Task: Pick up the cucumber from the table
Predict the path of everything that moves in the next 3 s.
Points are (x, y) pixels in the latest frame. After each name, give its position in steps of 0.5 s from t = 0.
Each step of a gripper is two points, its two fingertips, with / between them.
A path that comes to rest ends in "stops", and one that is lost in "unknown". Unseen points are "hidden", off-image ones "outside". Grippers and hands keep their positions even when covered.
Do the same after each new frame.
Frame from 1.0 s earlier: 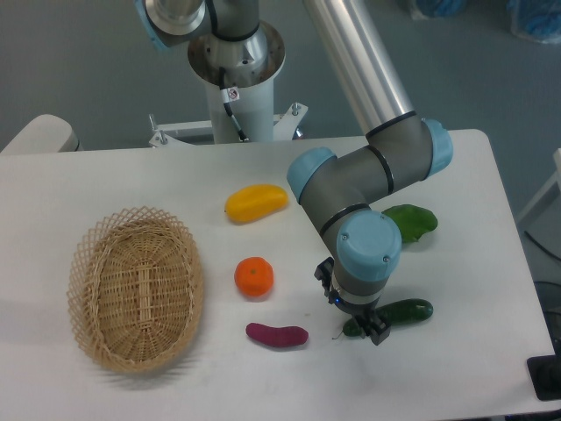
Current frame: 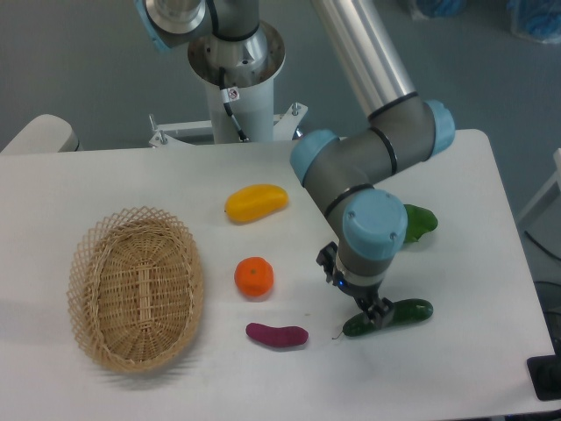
dark green cucumber: (388, 317) (388, 317) (388, 317) (388, 317) (388, 315) (398, 313) (417, 307)
gripper: (370, 319)/(335, 282) (349, 296)/(319, 258) (363, 330)/(333, 292) (369, 339)/(342, 300) (368, 336)/(353, 314) (374, 329)/(370, 324) (387, 321)/(383, 315)

